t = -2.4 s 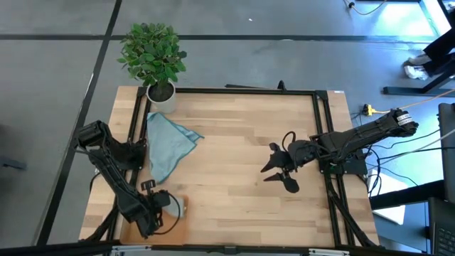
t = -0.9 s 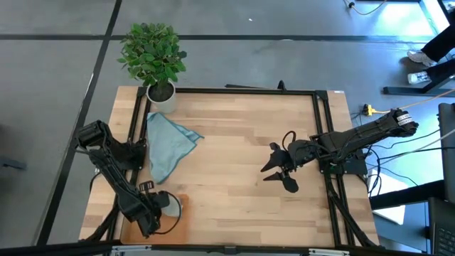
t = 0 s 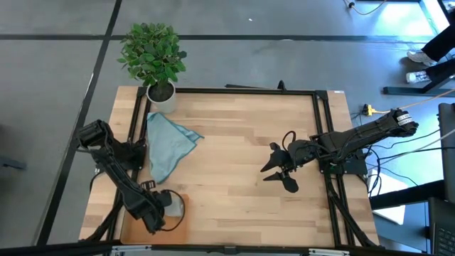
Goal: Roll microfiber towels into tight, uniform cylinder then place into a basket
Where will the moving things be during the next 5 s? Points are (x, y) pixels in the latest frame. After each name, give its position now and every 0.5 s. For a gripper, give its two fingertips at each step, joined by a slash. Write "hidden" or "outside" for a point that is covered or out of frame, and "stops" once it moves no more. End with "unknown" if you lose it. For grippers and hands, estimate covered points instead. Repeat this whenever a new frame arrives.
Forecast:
robot's left gripper: (156, 203)/(156, 210) (156, 204)/(156, 210) (158, 202)/(158, 209) (158, 202)/(158, 209) (159, 204)/(159, 211) (159, 201)/(159, 213) (160, 201)/(159, 220) (160, 205)/(160, 226) (167, 218)/(167, 238) stops

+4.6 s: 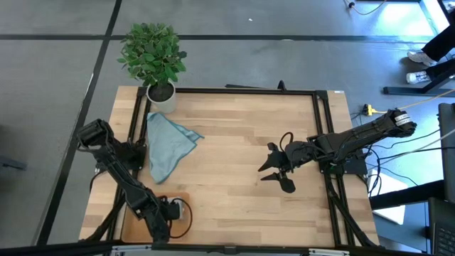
robot's left gripper: (169, 219)/(169, 237) (166, 219)/(166, 237) (168, 184)/(176, 198) (165, 173)/(179, 181) (160, 167)/(175, 176) (158, 162)/(172, 170) (159, 162)/(173, 168) (158, 162)/(173, 168) (158, 162)/(173, 168) (168, 153)/(181, 164) (173, 156)/(184, 167)
robot's right gripper: (261, 180)/(259, 172) (261, 180)/(259, 172) (260, 180)/(258, 172) (246, 163)/(246, 155) (209, 143)/(211, 138) (199, 139)/(201, 133) (199, 140)/(201, 134) (198, 139)/(199, 133) (198, 137)/(198, 137) (199, 126)/(199, 126) (196, 122)/(196, 122)

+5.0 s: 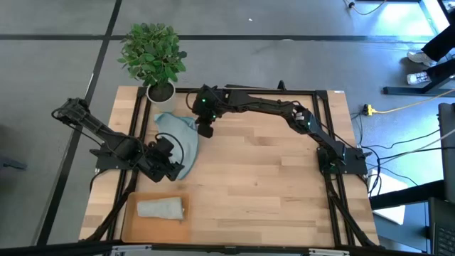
light blue microfiber towel: (177, 142) (177, 142) (177, 142) (178, 141) (195, 137) (212, 139) stops
robot's left gripper: (173, 156)/(184, 167) (174, 155)/(185, 167) (177, 155)/(188, 165) (180, 150)/(190, 157) (185, 142)/(194, 150) (187, 133)/(197, 141) (200, 126)/(209, 136) (187, 129)/(197, 137) (188, 133)/(198, 139) (186, 131)/(196, 137) (185, 133)/(194, 140)
robot's right gripper: (196, 122)/(196, 122) (196, 122)/(196, 122) (196, 121)/(196, 121) (196, 122)/(196, 122) (208, 116)/(208, 116) (222, 119)/(222, 118) (224, 119)/(224, 119) (234, 124)/(234, 124) stops

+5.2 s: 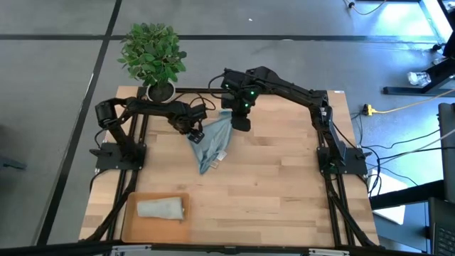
light blue microfiber towel: (212, 142) (211, 140) (210, 138) (209, 135) (211, 135) (215, 135) (215, 135) (215, 135) (215, 135) (215, 135) (217, 132)
robot's left gripper: (185, 134)/(193, 140) (186, 136)/(187, 137) (182, 131)/(182, 131) (171, 131)/(171, 131) (171, 136)/(171, 136) stops
robot's right gripper: (232, 123)/(232, 123) (234, 124)/(234, 124) (241, 122)/(241, 122) (250, 124)/(250, 124) (261, 126)/(262, 125) (255, 130)/(257, 125) (226, 161)/(224, 156) (220, 169)/(216, 164) (220, 164)/(217, 159) (220, 161)/(219, 160) (226, 157)/(226, 156)

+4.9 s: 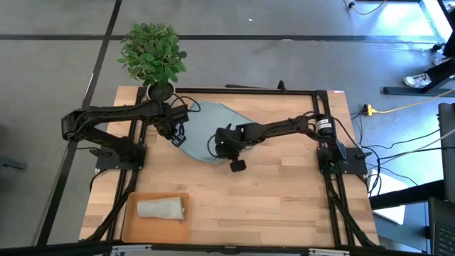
light blue microfiber towel: (216, 132) (220, 130) (221, 127) (223, 126) (227, 126) (232, 122) (236, 111) (239, 96) (239, 104) (237, 127) (235, 139)
robot's left gripper: (172, 136)/(172, 136) (175, 132)/(175, 132) (176, 122)/(176, 122) (179, 120)/(179, 120) (185, 117)/(185, 117) (196, 106)/(196, 106) (200, 97)/(200, 97) (197, 77)/(197, 77) (199, 104)/(199, 104) (197, 137)/(197, 137) (192, 158)/(192, 158)
robot's right gripper: (224, 157)/(224, 157) (229, 148)/(229, 148) (241, 130)/(241, 130) (251, 114)/(251, 114) (256, 112)/(256, 112) (261, 104)/(261, 103) (271, 97)/(271, 97) (285, 68)/(285, 68) (279, 100)/(279, 99) (278, 131)/(278, 131) (267, 147)/(267, 147)

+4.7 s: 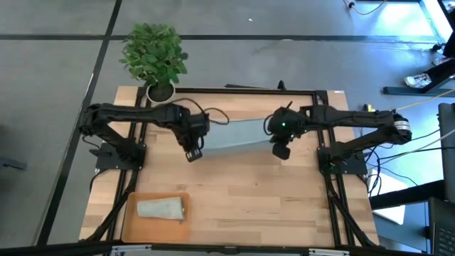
light blue microfiber towel: (237, 136) (235, 142) (232, 139) (231, 138) (229, 136) (228, 136) (229, 136) (229, 136) (228, 136) (225, 138) (223, 139)
robot's left gripper: (194, 149)/(194, 149) (193, 149)/(193, 149) (193, 138)/(193, 138) (191, 132)/(191, 132) (195, 124)/(196, 125) (192, 119)/(196, 121) (194, 134)/(197, 137) (191, 143)/(194, 146) (189, 154)/(192, 157) (197, 158)/(198, 162) (183, 139)/(185, 142)
robot's right gripper: (271, 141)/(271, 141) (267, 142)/(267, 142) (265, 134)/(266, 134) (262, 131)/(262, 131) (261, 128)/(263, 125) (258, 130)/(261, 123) (259, 155)/(260, 148) (259, 156)/(261, 149) (261, 148)/(264, 142) (254, 143)/(256, 137) (256, 157)/(257, 151)

